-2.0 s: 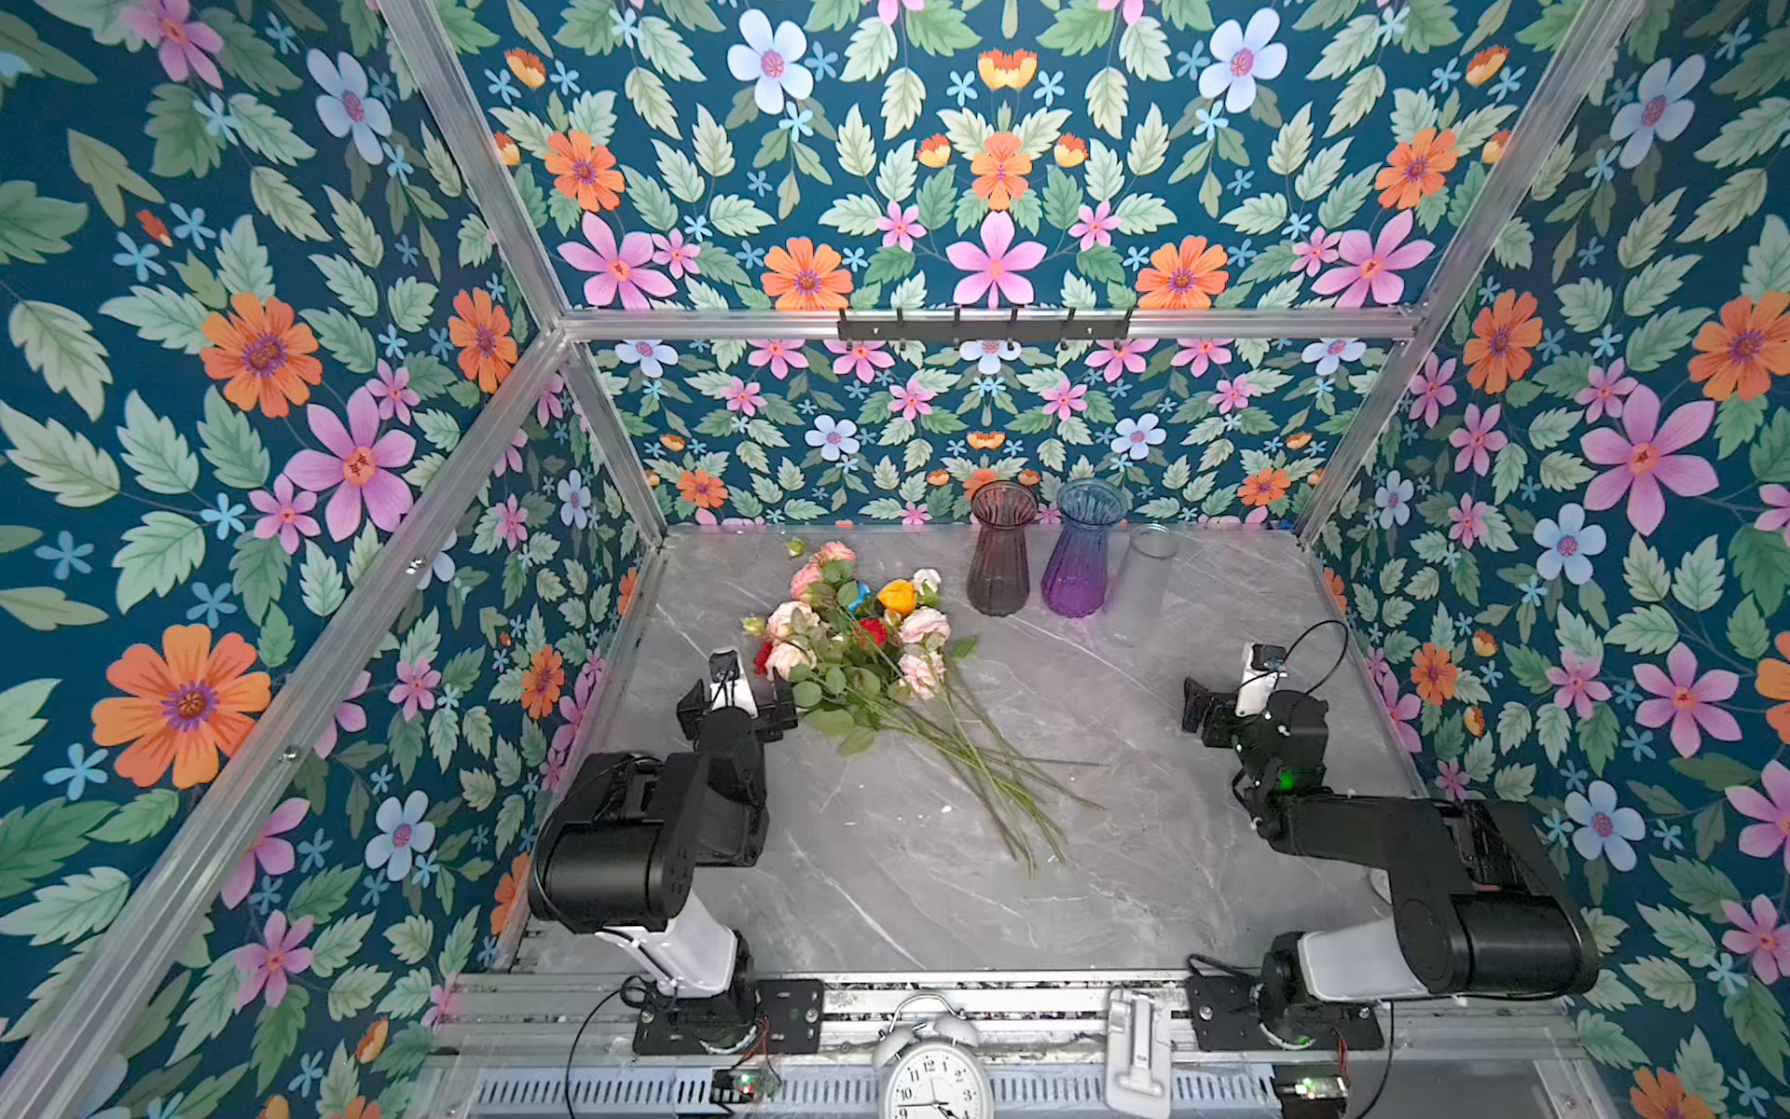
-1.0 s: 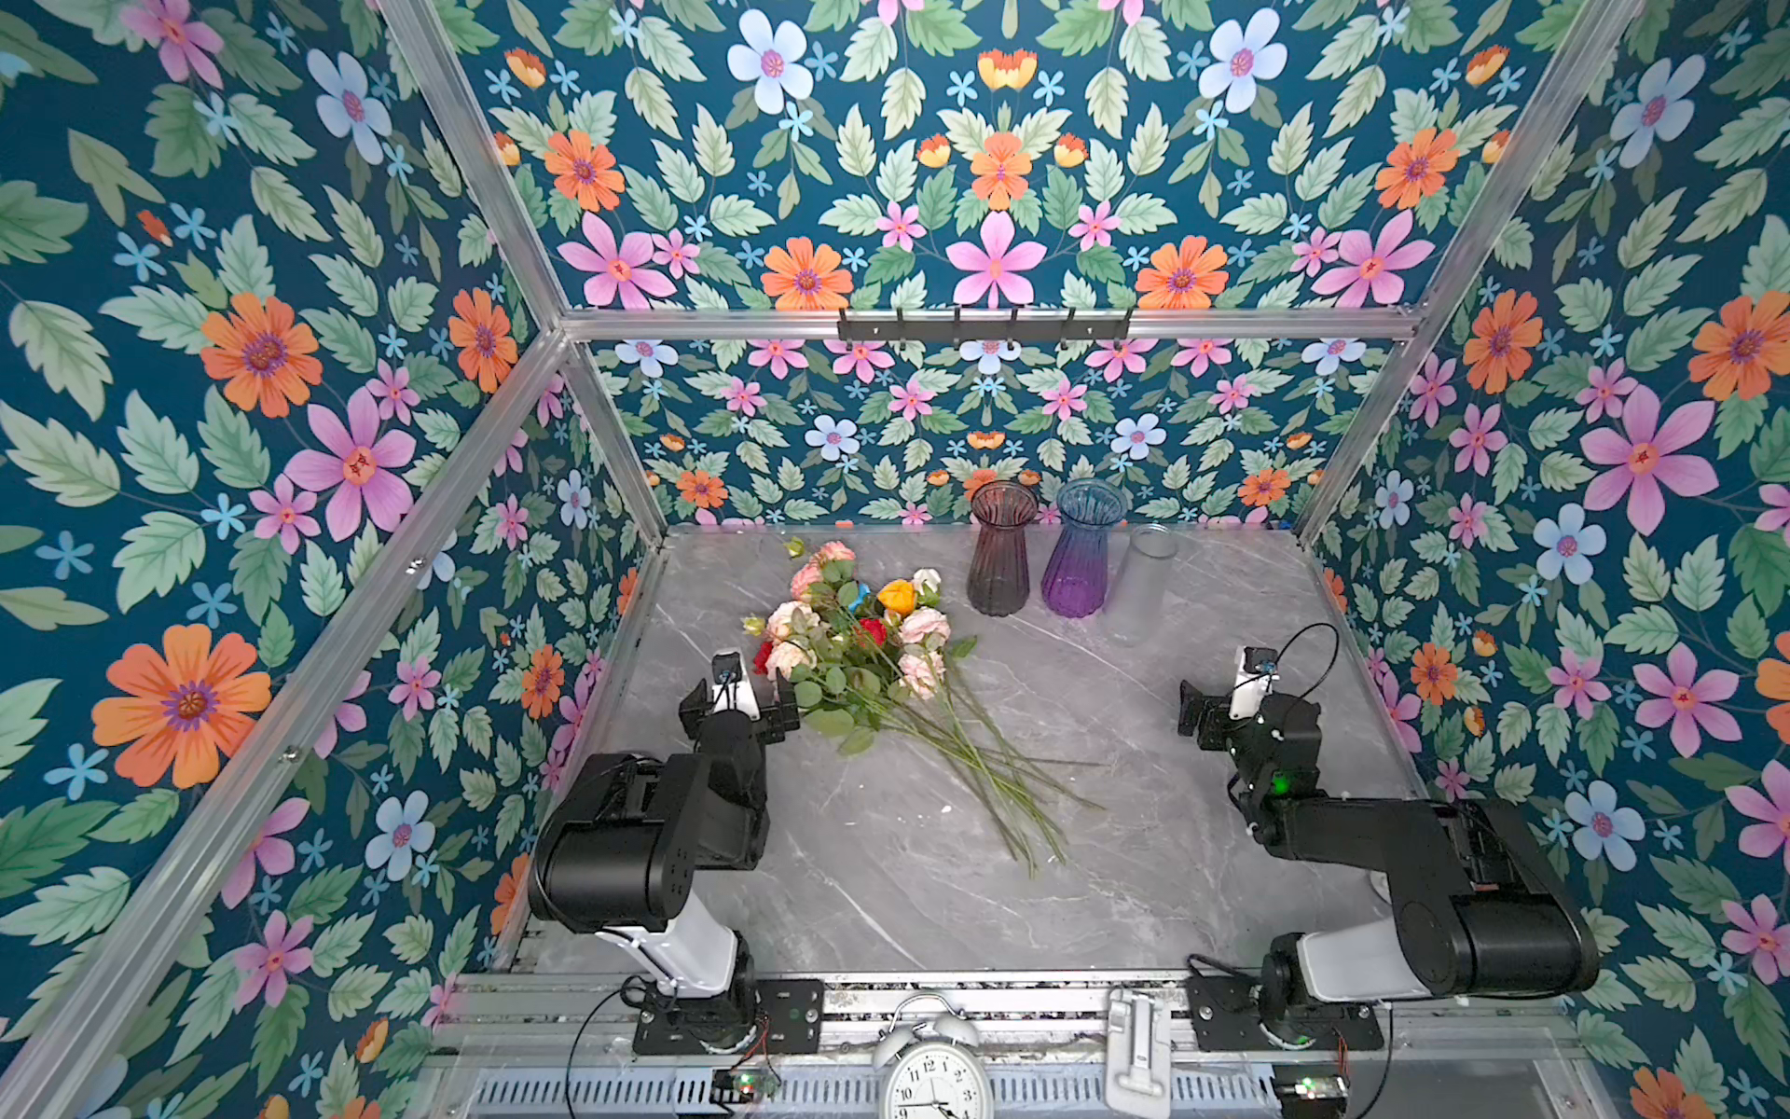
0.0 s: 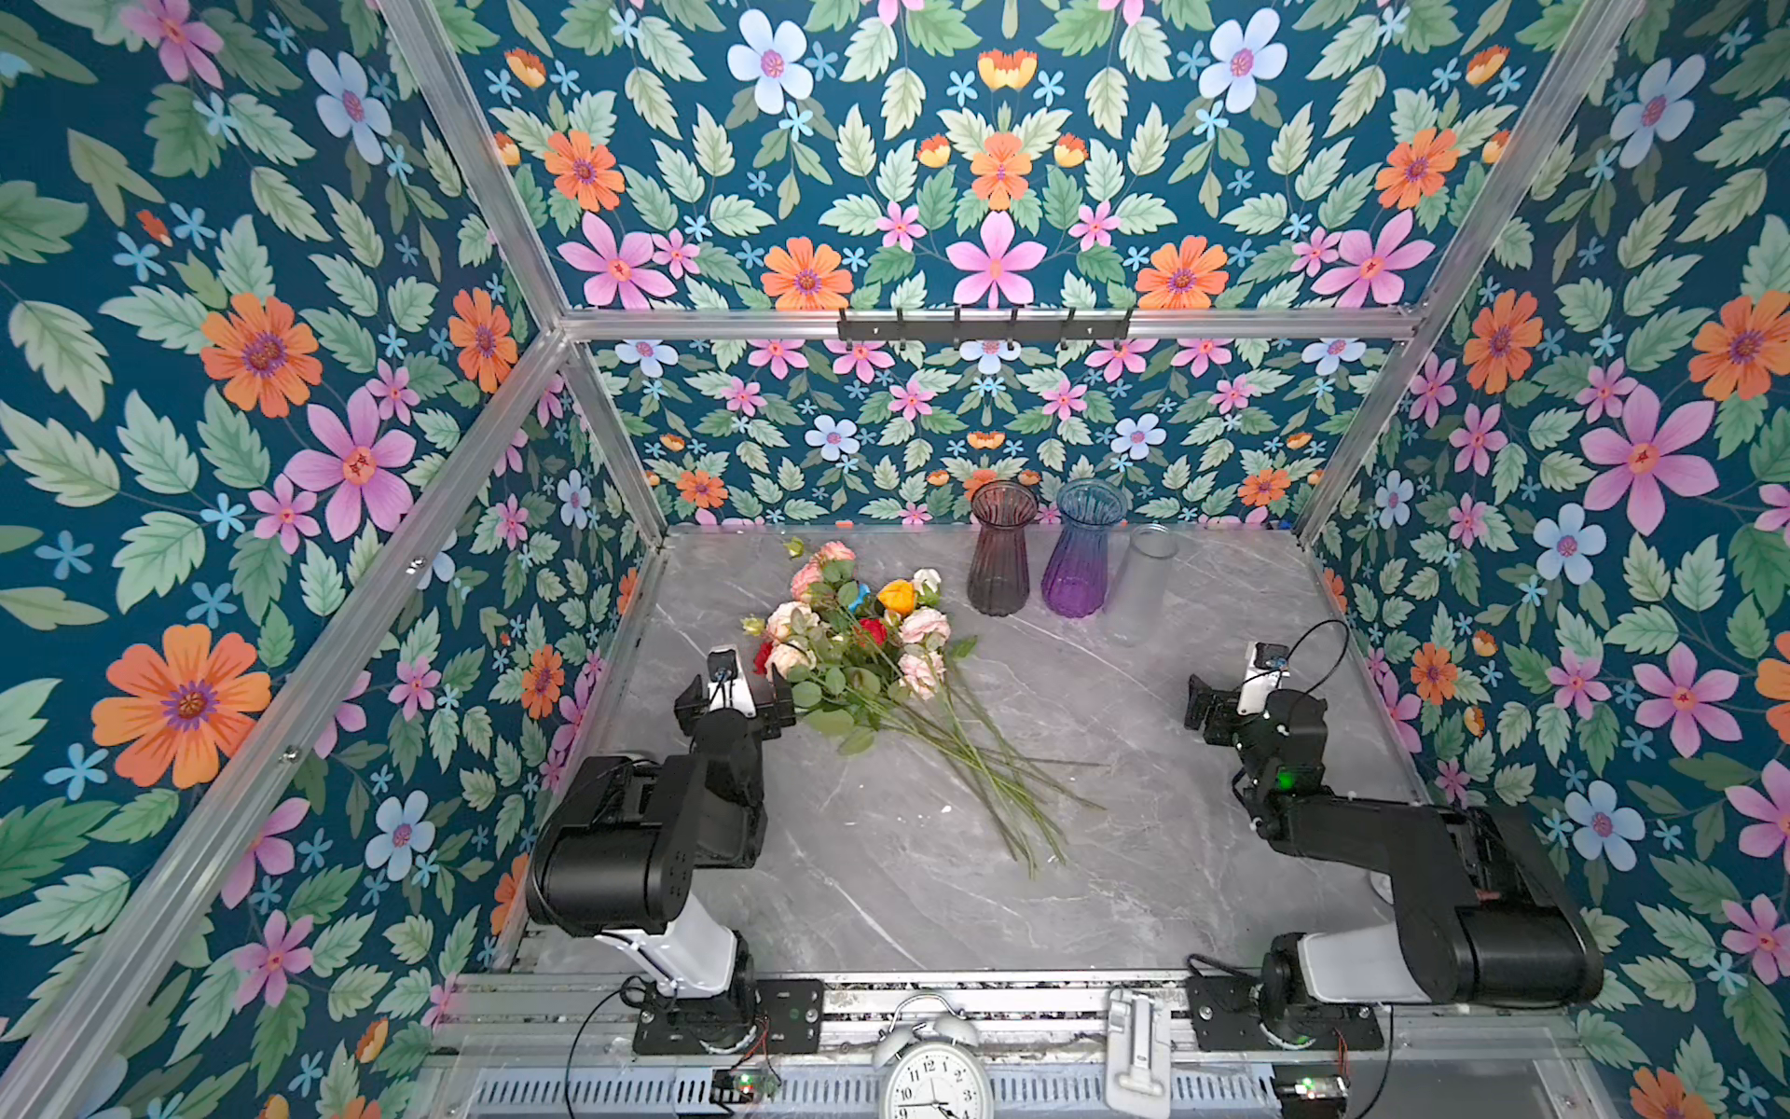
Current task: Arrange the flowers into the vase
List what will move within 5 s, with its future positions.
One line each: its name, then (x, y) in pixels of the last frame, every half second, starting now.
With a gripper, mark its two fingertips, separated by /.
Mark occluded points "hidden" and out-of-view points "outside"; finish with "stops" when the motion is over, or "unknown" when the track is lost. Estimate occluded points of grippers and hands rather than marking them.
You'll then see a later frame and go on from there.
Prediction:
clear glass vase: (1141, 579) (1141, 579) (1141, 579) (1141, 579) (1141, 579) (1150, 588) (1186, 613) (1162, 656) (1064, 667) (1042, 706) (1024, 755)
robot's left gripper: (699, 678)/(768, 668) (818, 626)/(894, 634) (845, 653)/(912, 663) (833, 653)/(902, 659) (826, 654)/(896, 658) (827, 656)/(896, 659) (828, 655)/(897, 657) (836, 652)/(904, 655) stops
robot's right gripper: (1199, 676)/(1266, 684) (1287, 578)/(1344, 624) (1204, 532)/(1229, 551) (1175, 543)/(1200, 558) (1181, 541)/(1202, 550) (1187, 564)/(1204, 570) (1225, 597)/(1231, 599) (1190, 640)/(1196, 641) (1093, 635)/(1099, 634) (1084, 677)/(1090, 674) (1049, 728)/(1055, 725)

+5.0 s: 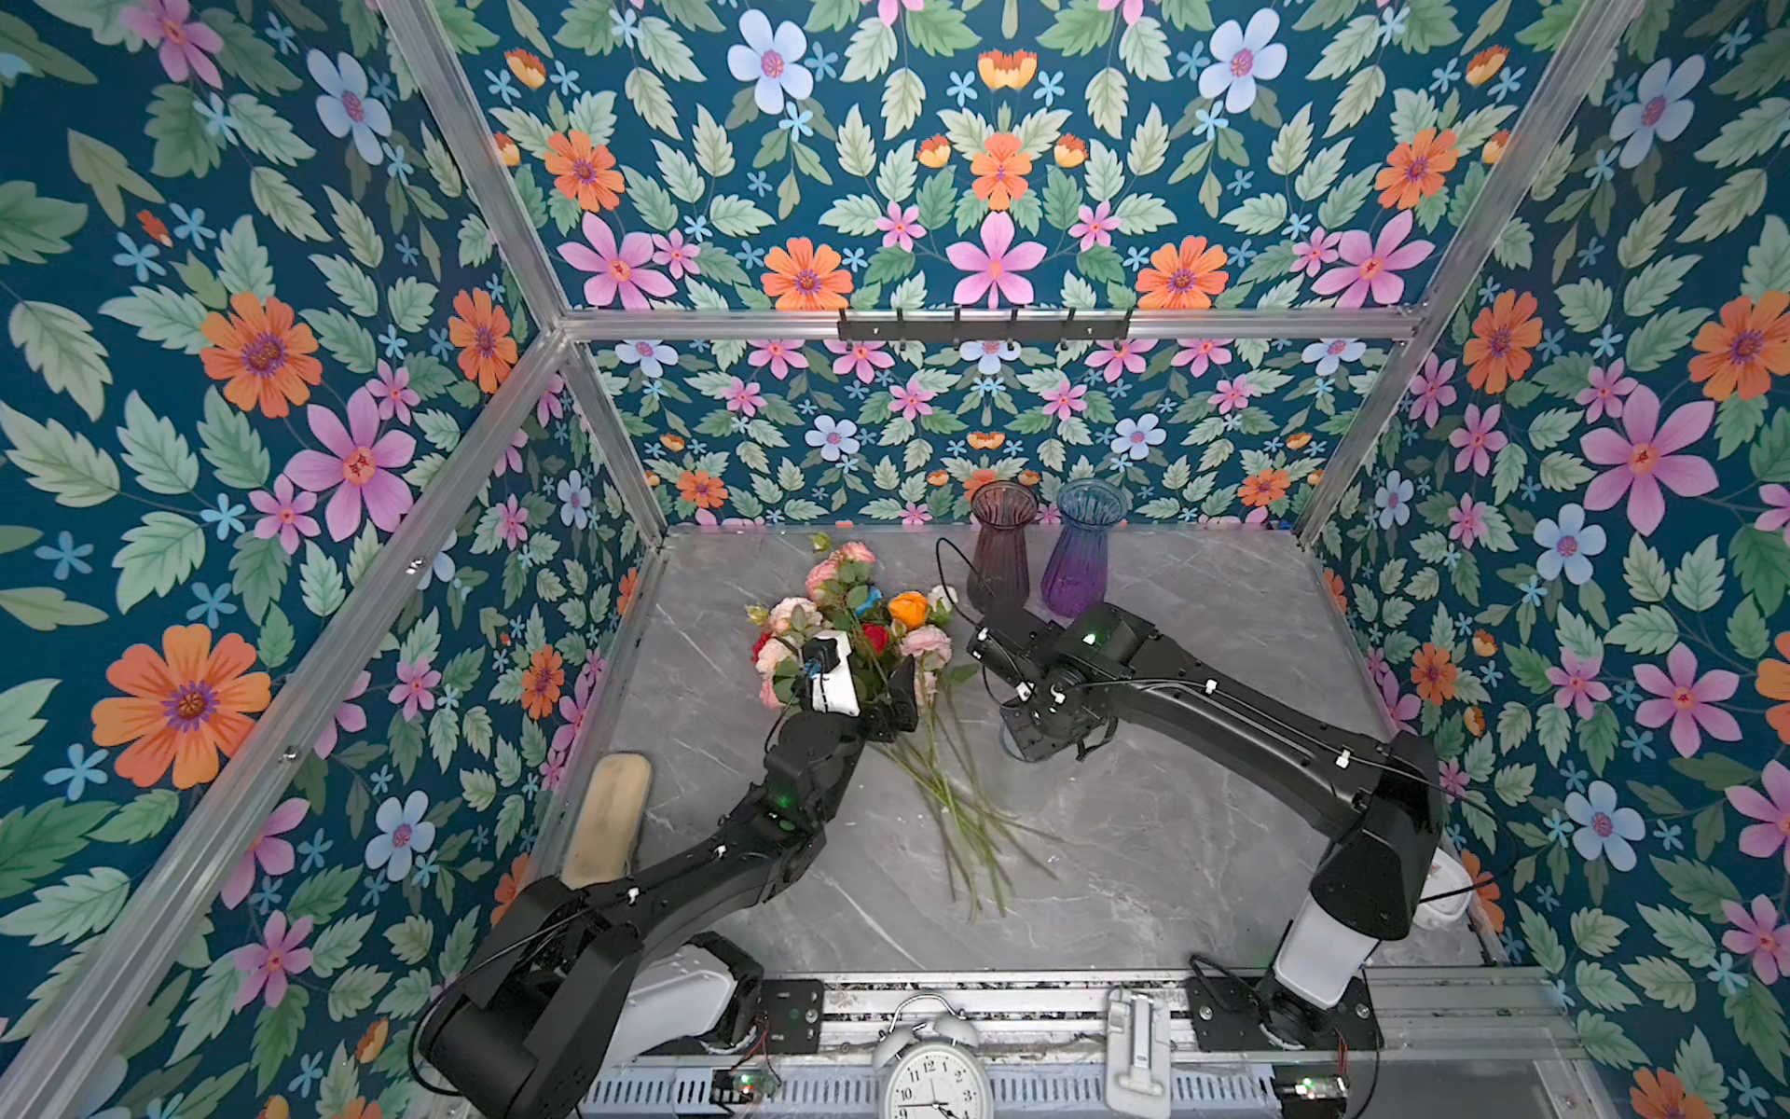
pale pink peony stem: (940, 705) (940, 705) (940, 705) (940, 705) (940, 705) (940, 705) (938, 706) (934, 696) (935, 622) (937, 487) (1004, 476)
robot's left gripper: (843, 654)/(908, 658) (843, 653)/(908, 658) (844, 651)/(909, 656) (843, 650)/(910, 652) (834, 665)/(898, 664) (888, 713)/(929, 715) (915, 715)/(939, 716) (931, 724)/(933, 724) (932, 632)/(933, 632) (951, 495)/(952, 495) (1013, 483)/(1014, 484)
robot's right gripper: (1049, 728)/(1055, 725) (1068, 699)/(1074, 697) (1059, 697)/(1072, 692) (1040, 681)/(1088, 662) (1141, 666)/(1183, 677) (1145, 772)/(1170, 793) (1143, 755)/(1166, 774) stops

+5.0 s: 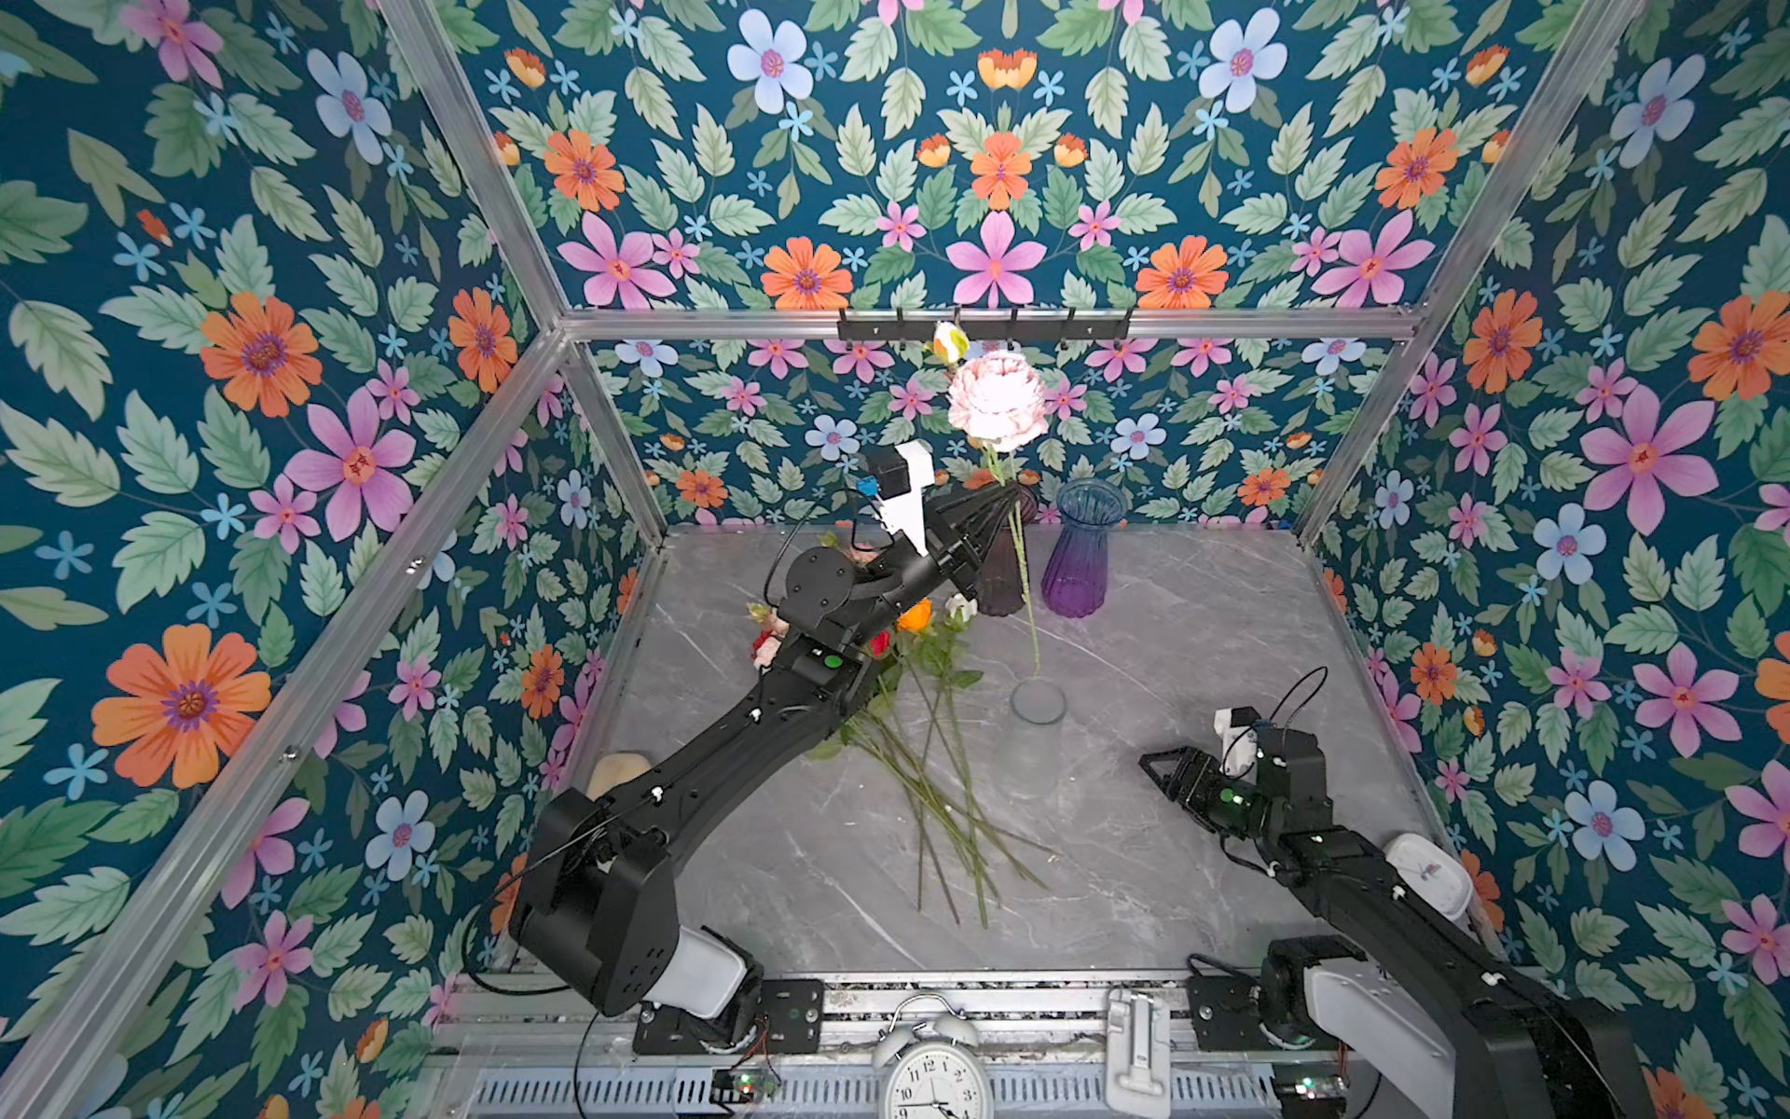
pale pink peony stem: (1004, 476) (1012, 587) (1015, 611) (1017, 634) stops
long peach-pink rose spray: (889, 674) (889, 674) (889, 674) (889, 674) (889, 674) (889, 674) (896, 673) (892, 645) (878, 646) (864, 680) (857, 700)
robot's left gripper: (1013, 483)/(1014, 484) (1013, 593)/(1020, 600) (970, 617)/(1012, 660) (834, 663)/(874, 664) (870, 686)/(895, 683) (878, 698)/(900, 693) (894, 687)/(899, 685) (892, 649)/(892, 649) (879, 632)/(879, 632) (857, 710)/(857, 710) (854, 733)/(867, 731)

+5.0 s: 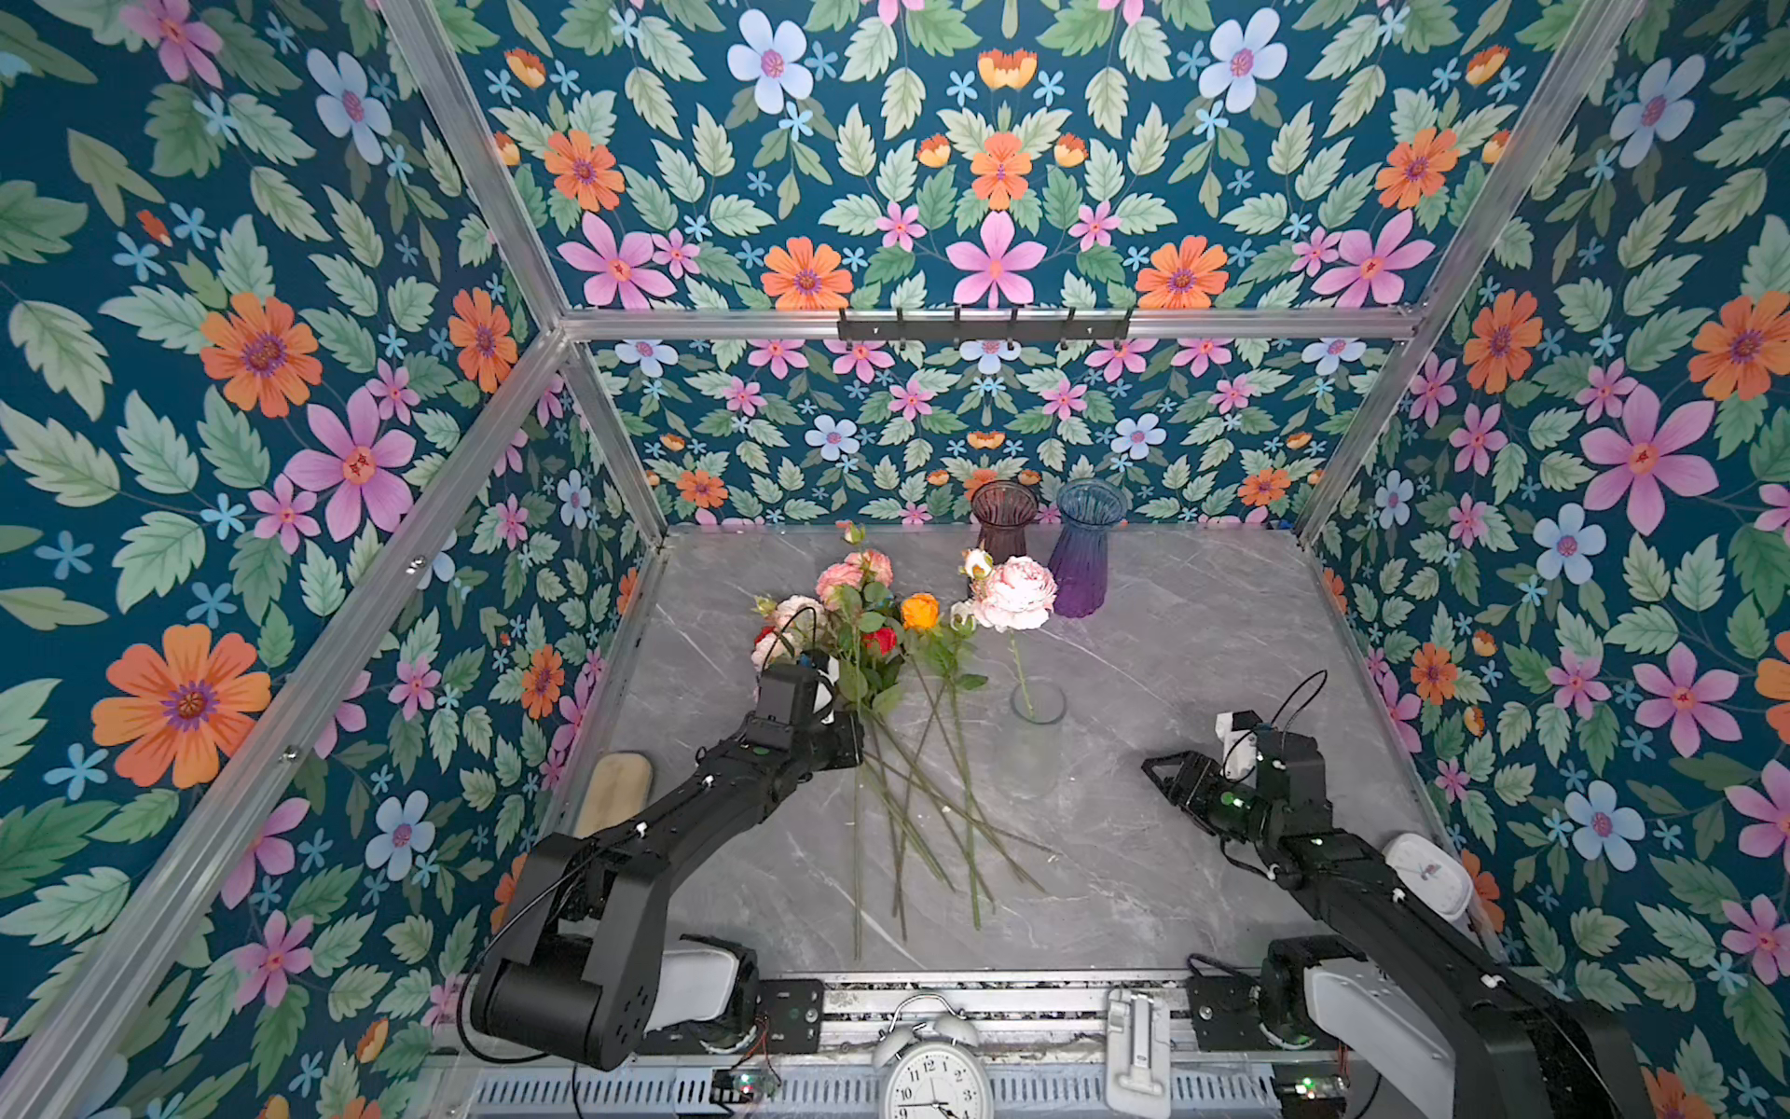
long peach-pink rose spray: (856, 699) (867, 705) (873, 702) (878, 652) (826, 460) (904, 307) (1360, 361) (1384, 487) (1400, 471) (1392, 473) (1339, 488)
robot's left gripper: (858, 732)/(864, 731) (851, 735)/(872, 733) (865, 730)/(866, 730) (871, 680)/(872, 680) (841, 578)/(841, 578) (960, 508)/(961, 509) (1205, 567)/(1206, 569) (1195, 613)/(1196, 615) (1191, 597)/(1192, 599) (1180, 590)/(1181, 592) (1169, 597)/(1170, 599)

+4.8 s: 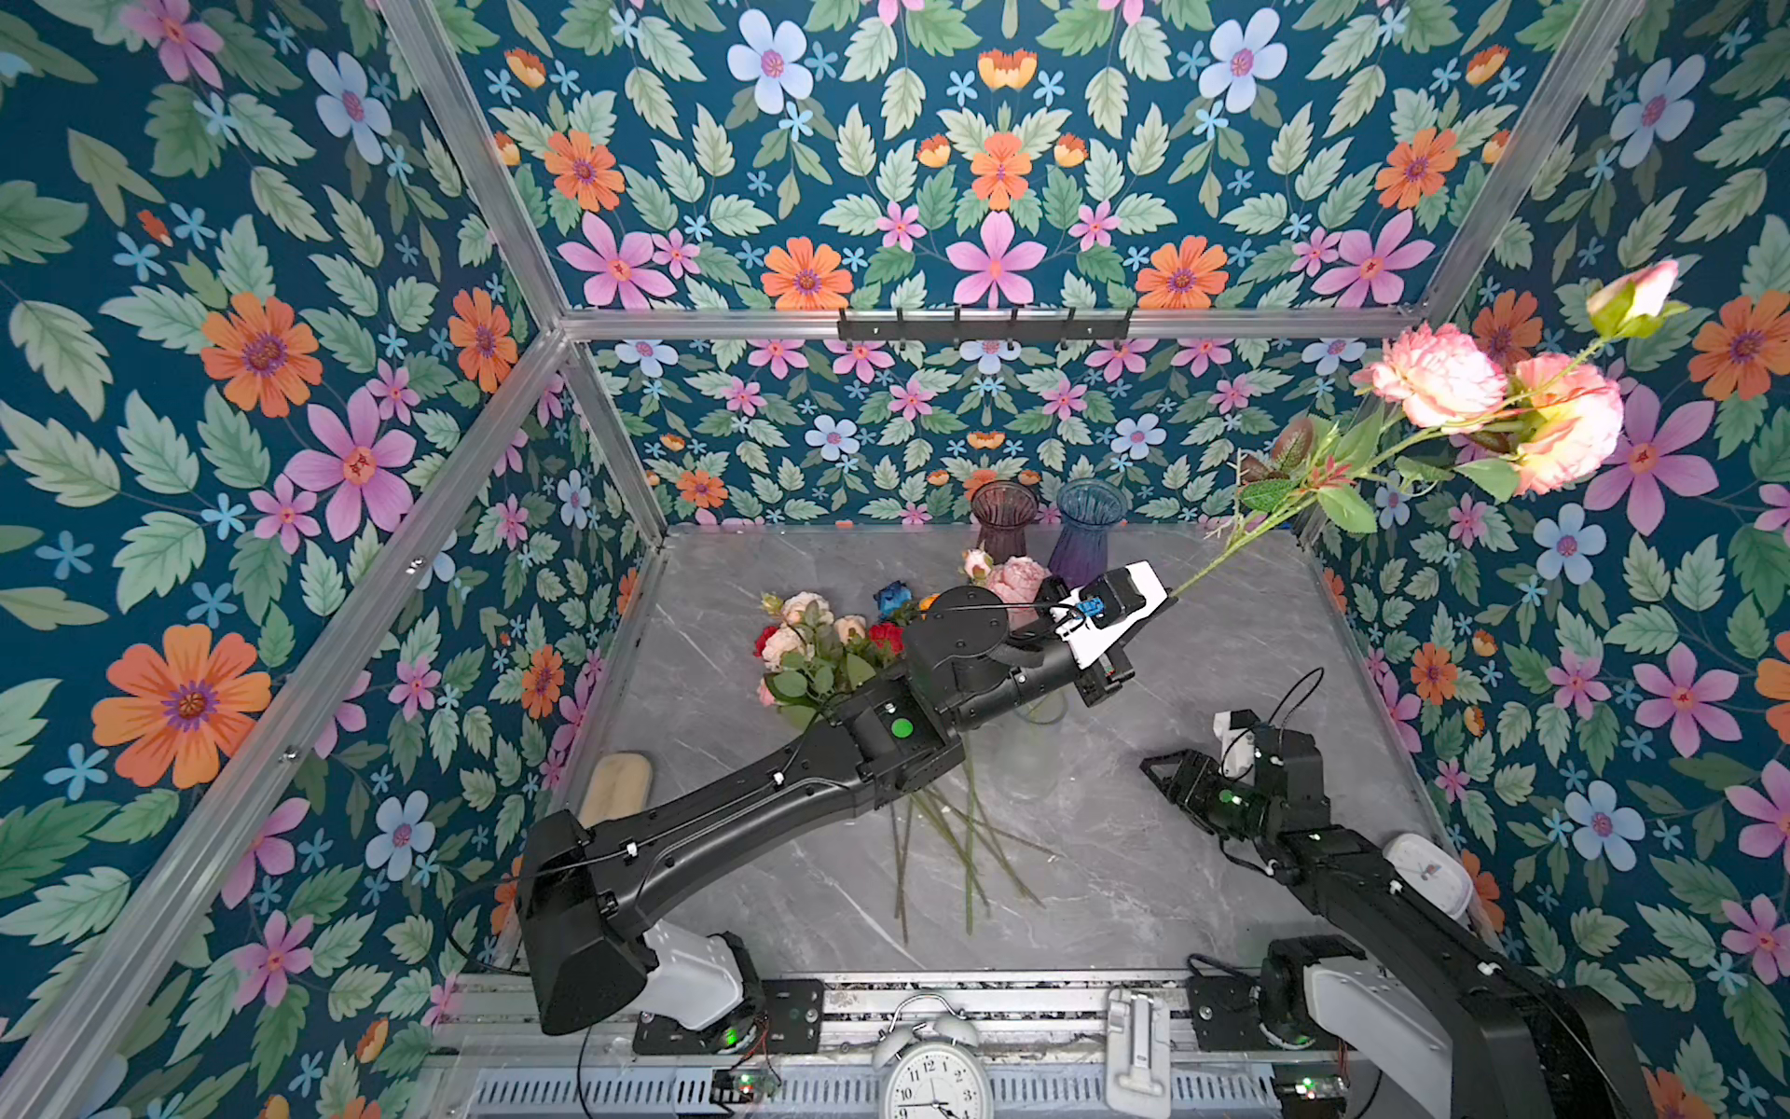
long peach-pink rose spray: (1373, 476) (1270, 514) (1144, 509) (1150, 520) (1155, 532) stops
robot's left gripper: (1173, 596)/(1174, 597) (1135, 633)/(1136, 634) (1072, 631)/(1072, 632) (1047, 640)/(1048, 640) (1032, 643)/(1052, 659) (997, 645)/(1018, 659) (885, 662)/(902, 665) (924, 695)/(939, 697) (918, 708)/(930, 709) (891, 720)/(907, 721) (890, 737)/(906, 737)

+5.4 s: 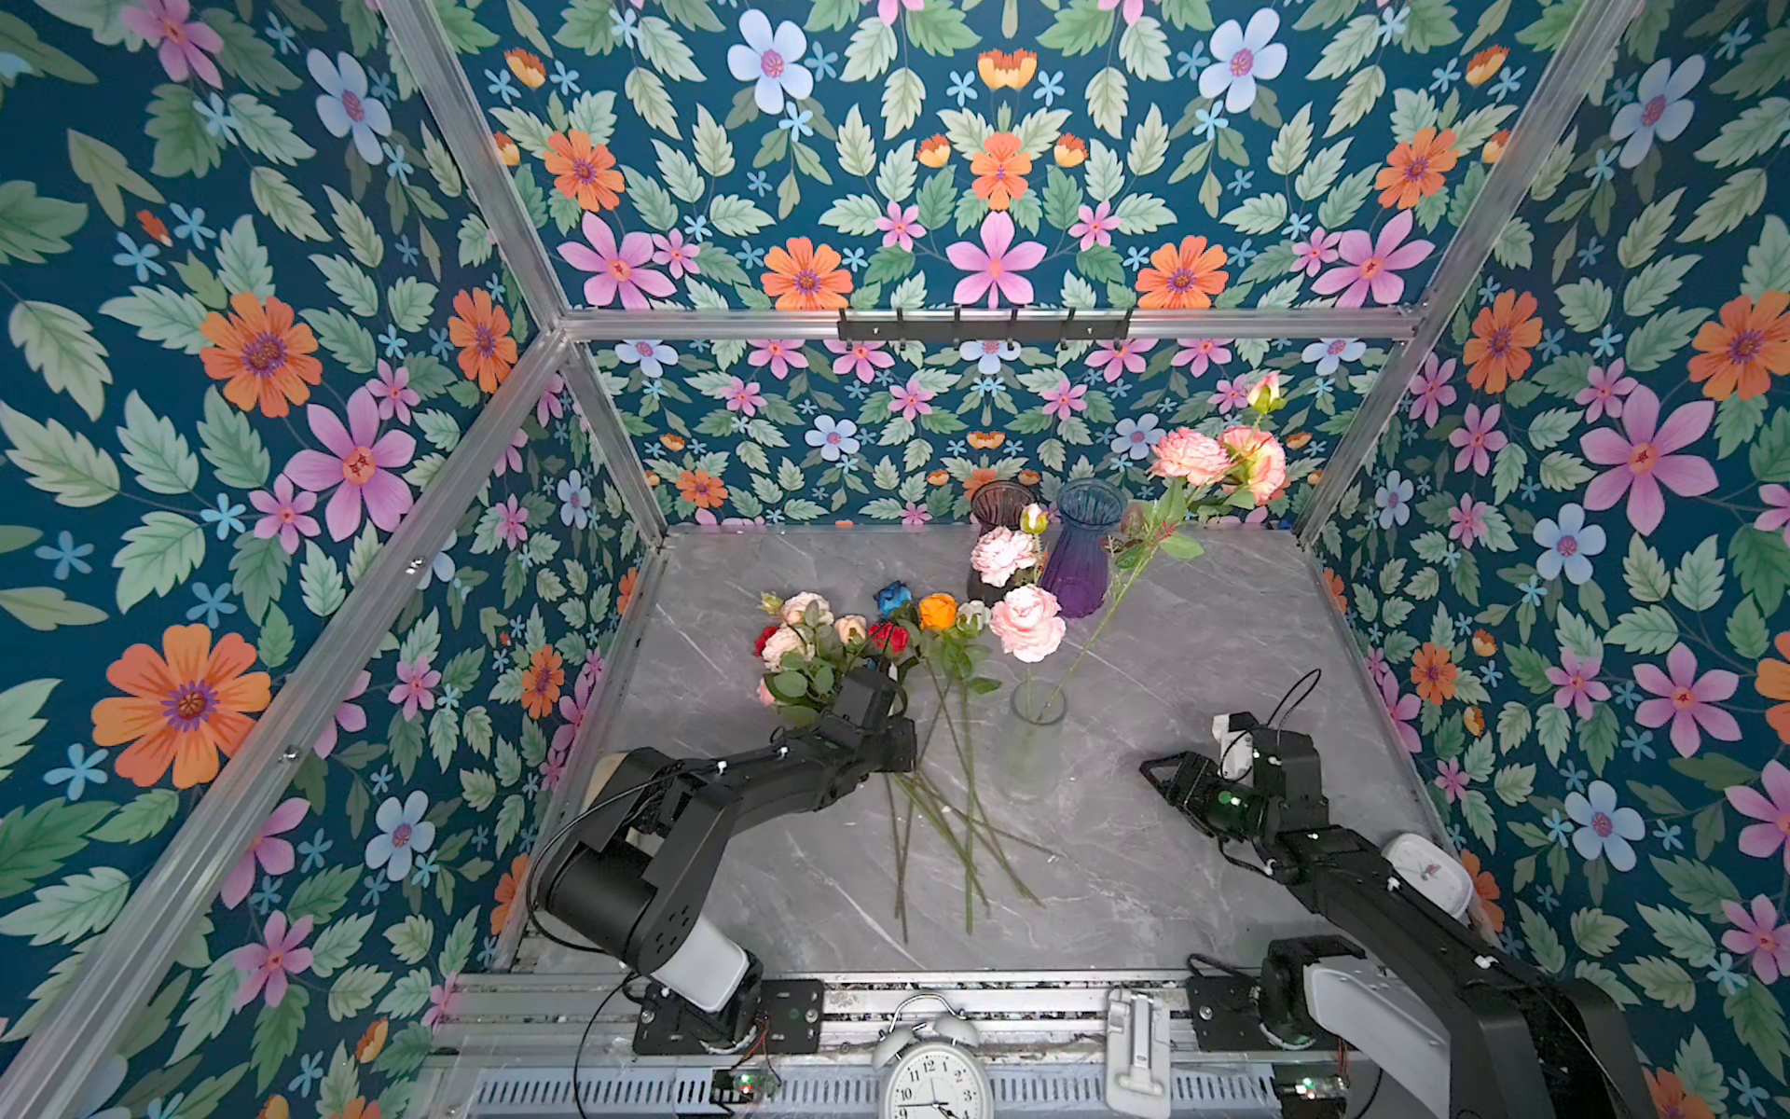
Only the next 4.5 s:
red rose: (906, 739) (924, 710) (901, 648) (899, 605) (929, 594) (927, 597) (990, 604) (1062, 599) (1114, 609) (1130, 637)
blue rose: (934, 713) (973, 727) stops
robot's left gripper: (896, 738)/(912, 738) (913, 720)/(914, 720) (898, 654)/(898, 654) (907, 631)/(908, 632) (928, 667)/(928, 667) (928, 641)/(928, 642) (930, 619)/(931, 620) (1026, 586)/(1027, 588) (1088, 581)/(1089, 582) (1098, 600)/(1099, 602)

